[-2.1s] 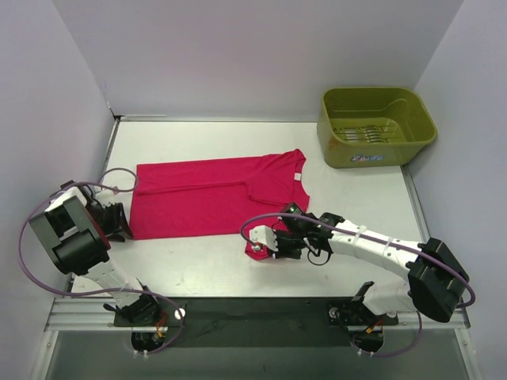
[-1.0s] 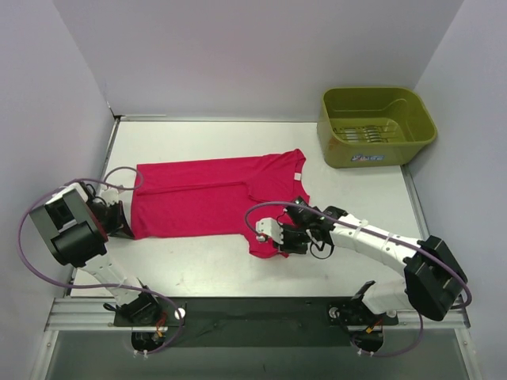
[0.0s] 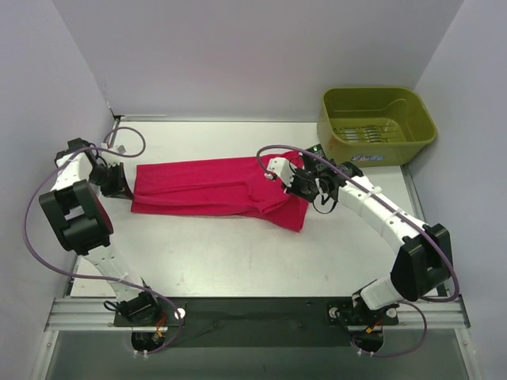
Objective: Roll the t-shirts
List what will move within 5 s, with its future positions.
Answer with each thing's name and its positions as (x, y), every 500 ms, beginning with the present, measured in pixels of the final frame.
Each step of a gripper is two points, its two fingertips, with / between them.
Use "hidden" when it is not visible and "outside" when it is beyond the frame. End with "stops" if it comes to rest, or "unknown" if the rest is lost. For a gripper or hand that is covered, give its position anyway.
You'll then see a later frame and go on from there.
robot's left gripper: (134, 198)/(134, 198) (131, 193)/(131, 193) (139, 186)/(139, 186) (134, 187)/(134, 187) (128, 187)/(132, 186) (140, 183)/(148, 182) (149, 199)/(156, 198) stops
robot's right gripper: (296, 195)/(297, 192) (291, 176)/(292, 174) (288, 165)/(289, 163) (286, 161)/(287, 159) (285, 160)/(287, 152) (298, 177)/(304, 168) (299, 200)/(306, 192) (296, 208)/(302, 199) (294, 209)/(297, 204) (297, 200)/(298, 198) (303, 198)/(304, 196)

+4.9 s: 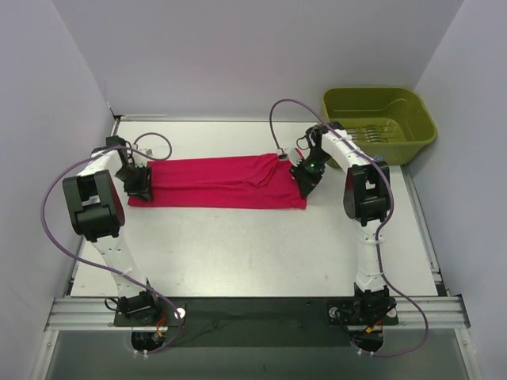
robot's left gripper: (147, 200)/(153, 200) (146, 200)/(152, 200) (146, 200)/(152, 200) (146, 200)/(152, 200) (145, 201)/(151, 200) (141, 203)/(147, 203) (148, 188)/(154, 188) (189, 153)/(198, 157) (223, 151)/(231, 155) (224, 170)/(233, 171) (231, 168)/(241, 173)
robot's right gripper: (303, 198)/(304, 197) (307, 198)/(310, 192) (305, 210)/(304, 198) (304, 208)/(302, 196) (307, 209)/(304, 198) (316, 209)/(314, 199) (289, 166)/(292, 155) (272, 174)/(274, 162) (275, 167)/(277, 157) (273, 163)/(274, 158) (272, 160)/(272, 158)

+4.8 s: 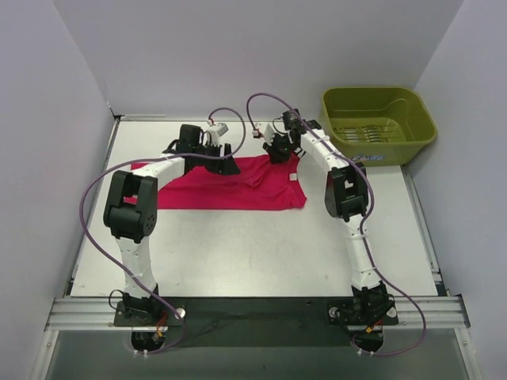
robot's left gripper: (229, 169)/(240, 172) (227, 169)/(236, 177) (246, 168)/(251, 182) (249, 173)/(251, 186) (251, 179)/(252, 191) (252, 180)/(252, 185) (247, 164)/(247, 164) (242, 166)/(242, 166) stops
robot's right gripper: (272, 163)/(272, 162) (272, 155)/(273, 154) (270, 154)/(274, 150) (270, 153)/(275, 149) (271, 154)/(276, 150) (272, 155)/(276, 151) (271, 160)/(277, 155) (268, 164)/(275, 159) (265, 168)/(272, 163) (267, 170)/(268, 168) (269, 164)/(271, 162)

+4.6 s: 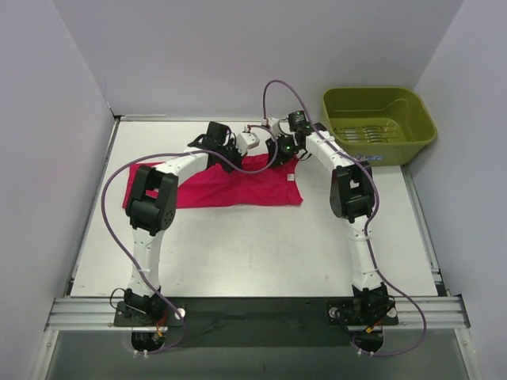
robot's left gripper: (240, 168)/(240, 168) (238, 165)/(239, 165) (222, 159)/(231, 163) (174, 167)/(185, 171) (159, 195)/(167, 199) (155, 193)/(162, 196) (150, 199)/(157, 201) (149, 204)/(156, 207) (144, 210)/(152, 212) stops
robot's right gripper: (268, 167)/(269, 166) (268, 162)/(271, 159) (271, 154)/(278, 149) (283, 171)/(291, 167) (288, 196)/(296, 192) (290, 202)/(292, 200) (311, 208)/(313, 207) (295, 172)/(300, 168) (287, 198)/(292, 193) (290, 207)/(294, 202) (298, 215)/(299, 213)

